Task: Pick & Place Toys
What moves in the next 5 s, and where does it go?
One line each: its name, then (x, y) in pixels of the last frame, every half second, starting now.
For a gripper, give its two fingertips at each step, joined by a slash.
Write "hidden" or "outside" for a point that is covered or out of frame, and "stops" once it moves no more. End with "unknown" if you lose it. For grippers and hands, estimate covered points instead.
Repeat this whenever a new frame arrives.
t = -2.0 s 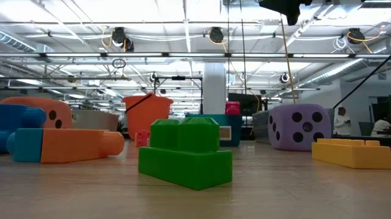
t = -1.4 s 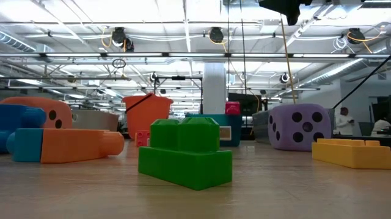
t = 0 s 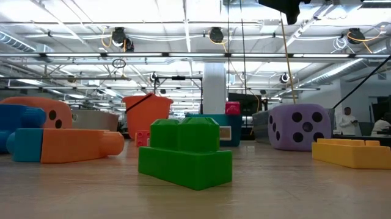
robot's left gripper: outside outside (145, 41)/(149, 36) (152, 83)/(157, 81) (188, 64)/(195, 56) (219, 21)/(222, 6) (203, 18)/(206, 4) (189, 15)/(193, 3) (189, 16)/(193, 3) (188, 18)/(192, 6) (187, 19)/(192, 8)
robot's right gripper: outside/(258, 2) outside outside outside (310, 12)/(292, 27) (318, 46)/(300, 57) (312, 46)/(293, 58) (318, 60)/(290, 74) (313, 89)/(289, 98) (304, 95)/(284, 103) (299, 94)/(280, 102)

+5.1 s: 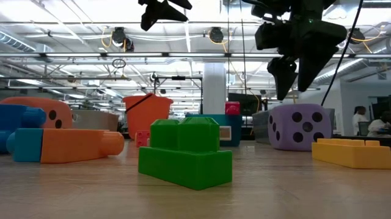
purple foam die: (299, 127) (299, 127) (298, 127) (300, 127) (301, 127) (301, 127) (270, 68) (279, 69) (278, 89) (278, 108) (276, 116)
robot's right gripper: (300, 94)/(281, 102) (301, 95)/(281, 102) (314, 112)/(293, 115) (305, 114)/(285, 117) (308, 116)/(288, 120) (306, 115)/(289, 119) (275, 55)/(264, 68) (281, 61)/(273, 67) (278, 83)/(270, 86) (281, 99)/(272, 99) (278, 108)/(269, 106)

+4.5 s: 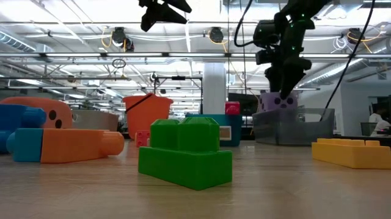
purple foam die: (278, 108) (276, 116) (273, 123) (272, 123) (272, 123) (271, 122) (273, 126) stops
robot's left gripper: (187, 22)/(191, 11) (187, 23)/(191, 12) (187, 23)/(191, 12) (187, 23)/(191, 12) (187, 23)/(191, 12) (187, 23)/(191, 12) (187, 23)/(191, 12) (192, 14)/(196, 0) outside outside outside
robot's right gripper: (281, 99)/(272, 99) (278, 108)/(269, 106) (278, 115)/(271, 112) (279, 116)/(271, 112) (279, 116)/(270, 112) (277, 115)/(269, 111) (274, 115)/(267, 109) (255, 76)/(254, 71) (241, 22)/(247, 39) outside outside

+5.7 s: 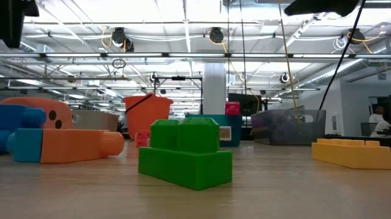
blue building block: (17, 127) (17, 127) (17, 127) (17, 127) (20, 128) (22, 128) (22, 128) (23, 128) (66, 85) (137, 15) hidden
robot's left gripper: (14, 51)/(6, 45) (13, 87)/(1, 86) (20, 104)/(5, 107) (24, 106)/(8, 107) (34, 103)/(27, 109) (33, 94)/(23, 93) (29, 106)/(11, 111) (24, 118)/(5, 124) (50, 96)/(43, 95) (138, 0)/outside outside
robot's right gripper: outside/(288, 18) (255, 3)/(262, 40) (253, 9)/(258, 45) (253, 9)/(258, 45) (253, 9)/(259, 45) (254, 10)/(259, 46) (254, 10)/(259, 46) (254, 10)/(259, 46) (254, 9)/(258, 44) outside outside

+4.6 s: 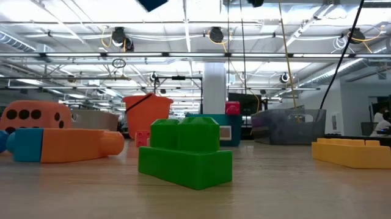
blue building block: (152, 1) hidden hidden hidden hidden (205, 24) (202, 90) (206, 110) (210, 117) hidden hidden
robot's right gripper: outside outside outside outside outside (205, 21)/(209, 27) (201, 94)/(206, 96) (205, 108)/(210, 108) (208, 117)/(214, 117) (201, 109)/(209, 110) (200, 13)/(204, 26)

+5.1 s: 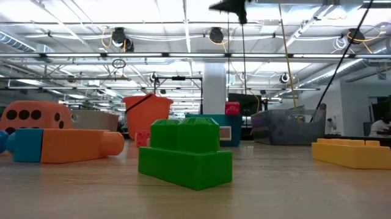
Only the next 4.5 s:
blue building block: (2, 141) (2, 141) (2, 141) (2, 141) (2, 141) (2, 141) (3, 141) (38, 93) (134, 0) hidden
robot's left gripper: outside outside (44, 25)/(40, 10) outside outside outside outside (26, 121)/(21, 118) (146, 5)/outside outside
robot's right gripper: outside/(208, 10) outside outside outside outside outside outside outside outside outside

